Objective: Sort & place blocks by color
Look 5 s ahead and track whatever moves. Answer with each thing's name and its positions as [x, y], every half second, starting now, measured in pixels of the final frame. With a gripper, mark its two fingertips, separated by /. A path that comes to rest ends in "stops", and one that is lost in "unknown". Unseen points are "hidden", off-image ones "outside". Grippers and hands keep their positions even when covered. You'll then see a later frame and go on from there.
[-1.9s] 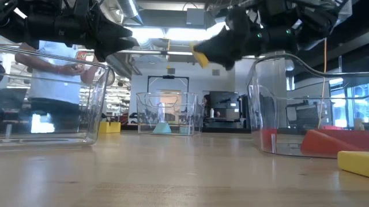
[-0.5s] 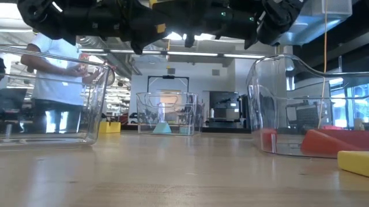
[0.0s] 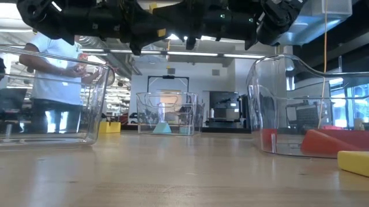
flat yellow block: [157, 20] [152, 30] [123, 25] [121, 27] [120, 29] [120, 29] [120, 29] [120, 27] [119, 26] [108, 10] [55, 6]
robot's left gripper: [171, 33]/[170, 27] [164, 43]/[164, 39] [136, 36]/[136, 31] [133, 40]/[131, 34] [133, 42]/[132, 37] [133, 42]/[132, 37] [133, 42]/[131, 36] [132, 40]/[130, 33] [132, 40]/[129, 33] [128, 19]/[123, 9] [60, 38]/[43, 27]
robot's right gripper: [153, 11]/[154, 19] [159, 5]/[161, 24] [207, 13]/[210, 28] [214, 10]/[217, 25] [214, 11]/[216, 26] stops

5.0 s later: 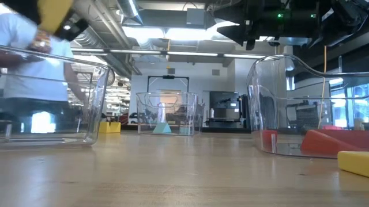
flat yellow block: [55, 6] [31, 92] [33, 119] [33, 136] stops
yellow arch block: [109, 127] [109, 127] [109, 127] [109, 127] [109, 127] [109, 127] [109, 127] [110, 127] [111, 128] [112, 127] [113, 110]
robot's left gripper: [60, 38]/[43, 27] [42, 95]/[18, 90] [82, 64]/[66, 58] [101, 39]/[93, 32] [111, 40]/[104, 38] [128, 72]/[132, 70] [109, 116]/[118, 116] [102, 121]/[112, 121] [106, 125]/[116, 125] [106, 125]/[111, 126] [111, 110]/[114, 111]
robot's right gripper: [213, 14]/[216, 29] [213, 15]/[216, 30] outside/[219, 15] outside outside/[197, 2] [195, 7]/[204, 17] stops

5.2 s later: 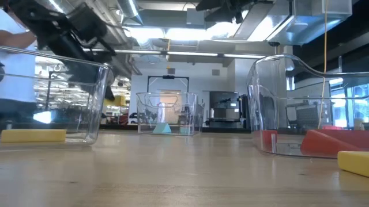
yellow arch block: [114, 100] [119, 41] [96, 24] [46, 57] [21, 108] [26, 119] [31, 128] stops
robot's left gripper: [110, 98]/[114, 98] [118, 46]/[120, 43] [110, 21]/[107, 14] [44, 71]/[40, 66] [33, 111]/[31, 112] [43, 94]/[38, 94] [117, 23]/[117, 19] [146, 24]/[144, 16] [146, 23]/[144, 15] [145, 25]/[144, 18] [145, 26]/[144, 20]
robot's right gripper: [196, 9]/[204, 19] [201, 22]/[209, 30] [208, 27]/[214, 36] [209, 26]/[215, 36] [208, 26]/[215, 35] [208, 26]/[214, 35] [220, 41]/[226, 48] [219, 34]/[222, 45] outside outside outside

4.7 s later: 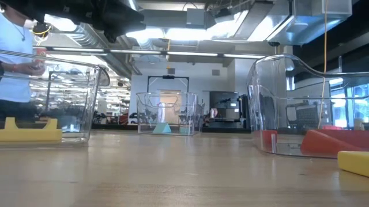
flat yellow block: [357, 163] [357, 163] [357, 163] [356, 163] [340, 149] hidden [183, 25] [180, 21] [178, 11] [148, 12] [91, 24]
robot's right gripper: outside outside outside outside outside outside [186, 28]/[190, 35] [184, 28]/[185, 36] [179, 18]/[179, 26] [153, 21]/[153, 28] [93, 34]/[95, 41]

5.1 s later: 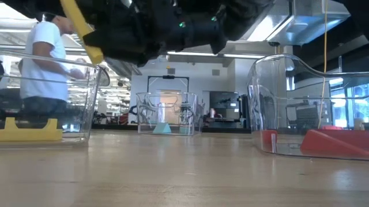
flat yellow block: [82, 29] [30, 137] stops
robot's left gripper: [145, 28]/[146, 22] [144, 31]/[145, 25] [135, 19]/[135, 12] [136, 21]/[135, 14] stops
robot's right gripper: [86, 40]/[89, 48] [100, 31]/[101, 45] [191, 20]/[190, 29] outside/[217, 4] outside outside outside outside outside outside outside

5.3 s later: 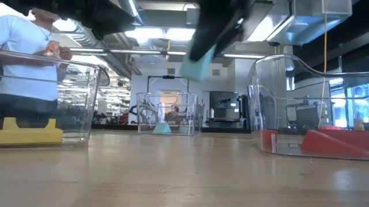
teal rectangular block: [198, 56] [160, 73] [169, 22] [172, 49] [179, 80] [181, 88] [176, 113] [172, 128] stops
robot's left gripper: [135, 27]/[134, 21] [133, 33]/[132, 28] [135, 23]/[135, 17] [136, 26]/[135, 20] [137, 29]/[137, 24] [137, 29]/[137, 24] [137, 29]/[137, 24] [136, 28]/[136, 23] [136, 30]/[136, 25] [136, 30]/[136, 25] [133, 34]/[134, 31]
robot's right gripper: [197, 60]/[202, 65] [156, 76]/[159, 82] [164, 19]/[164, 26] [163, 30]/[164, 36] [179, 89]/[185, 92] [176, 88]/[181, 91] [174, 87]/[182, 92] [177, 73]/[184, 78] [223, 5]/[223, 14] [227, 5]/[226, 14] [227, 7]/[226, 16]

